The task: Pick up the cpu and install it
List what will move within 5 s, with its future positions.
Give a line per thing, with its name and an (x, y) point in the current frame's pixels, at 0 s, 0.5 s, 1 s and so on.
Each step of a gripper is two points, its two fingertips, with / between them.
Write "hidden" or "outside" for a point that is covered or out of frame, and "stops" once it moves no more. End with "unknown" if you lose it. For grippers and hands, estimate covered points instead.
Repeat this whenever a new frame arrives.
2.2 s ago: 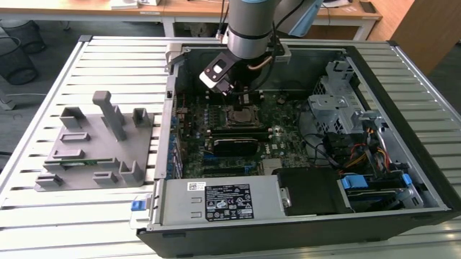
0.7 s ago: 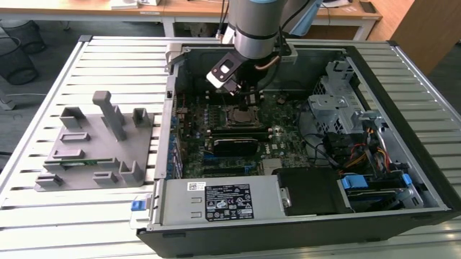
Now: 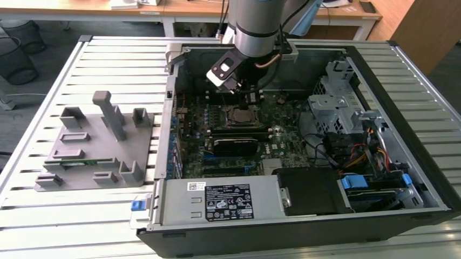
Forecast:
gripper: (243, 112)/(243, 112) (243, 111)/(243, 110) (243, 109)/(243, 109) (244, 107)/(244, 107) (244, 104)/(244, 104) (245, 99)/(245, 98) stops

